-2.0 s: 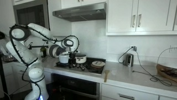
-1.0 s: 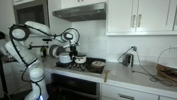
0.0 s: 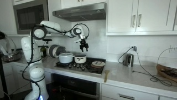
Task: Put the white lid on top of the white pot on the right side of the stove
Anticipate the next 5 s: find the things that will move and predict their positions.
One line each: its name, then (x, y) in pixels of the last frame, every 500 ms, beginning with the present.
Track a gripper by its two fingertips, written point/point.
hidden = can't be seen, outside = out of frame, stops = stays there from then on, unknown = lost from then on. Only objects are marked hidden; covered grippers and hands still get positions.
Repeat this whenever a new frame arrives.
gripper: (87, 51)/(83, 52) (95, 52)/(90, 53) (99, 55)/(94, 55) (100, 58)/(95, 57) (101, 60)/(96, 60) (101, 62)/(96, 60) (100, 61)/(96, 60) (99, 63)/(96, 61) (99, 64)/(96, 63) stops

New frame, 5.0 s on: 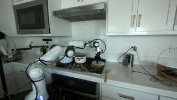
white pot lid: (98, 63) (98, 60) (96, 56) (93, 52) (90, 49) (86, 50) (83, 51) (80, 54) (78, 55) stops
gripper: (98, 63)/(97, 63) (97, 60)/(96, 60) (96, 56)/(95, 56) (92, 52)/(91, 52) (90, 49)/(89, 49) (86, 50)/(85, 49) (83, 51)/(82, 51) (81, 54)/(80, 53) (78, 56)/(77, 55) stops

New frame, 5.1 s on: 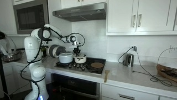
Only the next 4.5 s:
gripper: (78, 56)/(77, 56) (79, 56)/(78, 56) (80, 55)/(79, 55) (81, 55)/(79, 55) (81, 55)/(80, 55) (81, 55)/(79, 55) (81, 55)/(79, 55) (82, 53)/(78, 53) (83, 52)/(78, 52) (82, 48)/(78, 48)

